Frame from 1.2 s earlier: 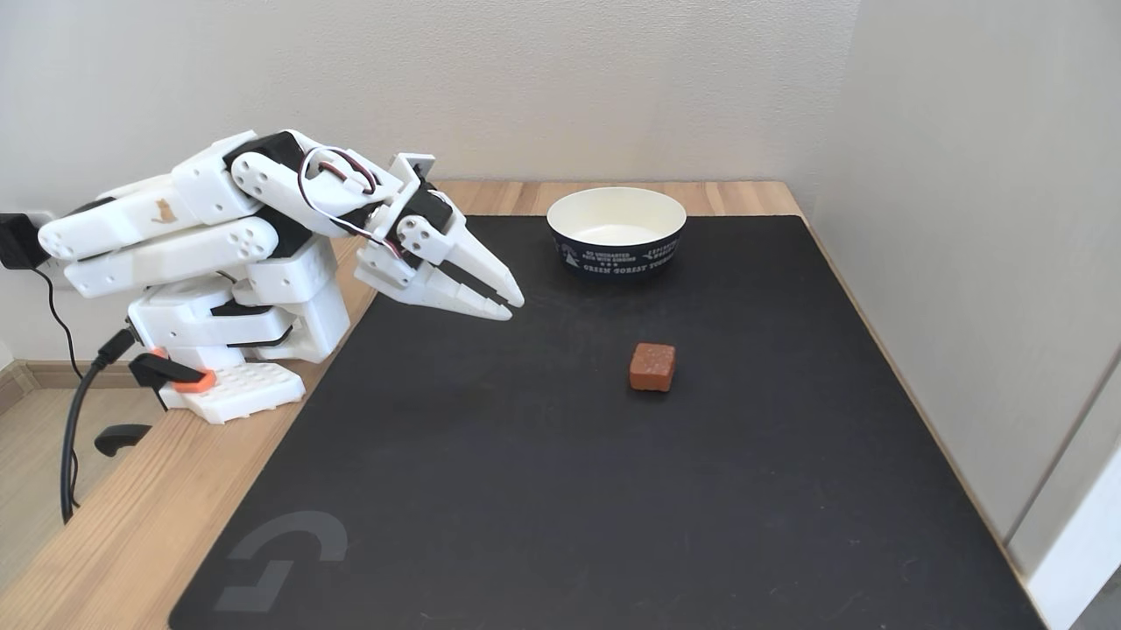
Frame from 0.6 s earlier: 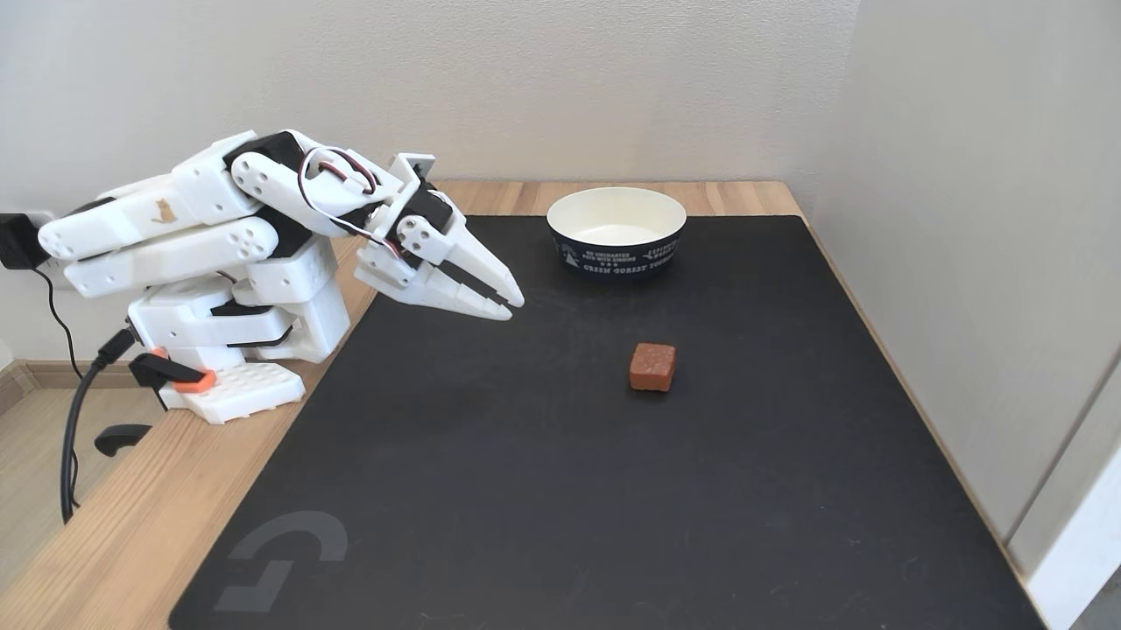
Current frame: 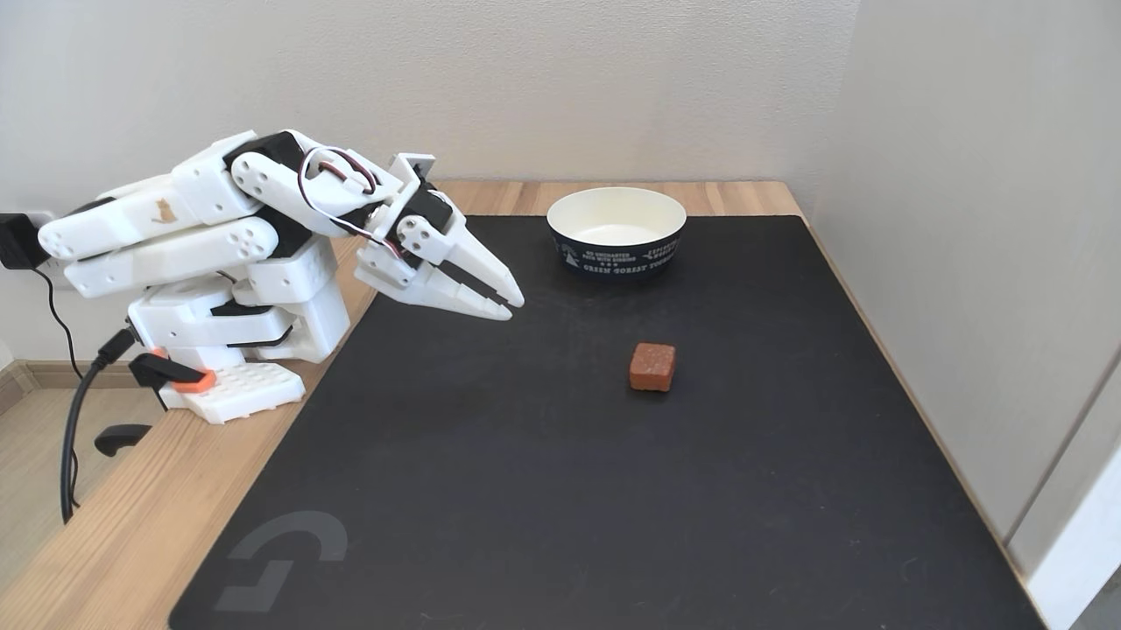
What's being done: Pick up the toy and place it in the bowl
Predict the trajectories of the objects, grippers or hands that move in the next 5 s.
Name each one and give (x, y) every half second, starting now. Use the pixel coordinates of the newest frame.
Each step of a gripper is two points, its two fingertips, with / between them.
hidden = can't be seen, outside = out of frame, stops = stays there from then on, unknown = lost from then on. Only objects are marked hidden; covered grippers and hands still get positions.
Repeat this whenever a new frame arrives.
brown toy block: (653, 367) (653, 367) (653, 367) (653, 367) (653, 367) (653, 367) (653, 367) (654, 367) (677, 329) (645, 196) (645, 228)
gripper: (514, 311)/(514, 311) (514, 311)/(514, 311) (513, 314)/(513, 314) (514, 316)/(555, 262) (508, 313)/(550, 265) (510, 299)/(576, 272) (604, 340)/(681, 340) (606, 401)/(675, 414) (652, 369)/(661, 369) (656, 165)/(662, 160) (604, 219)/(630, 205)

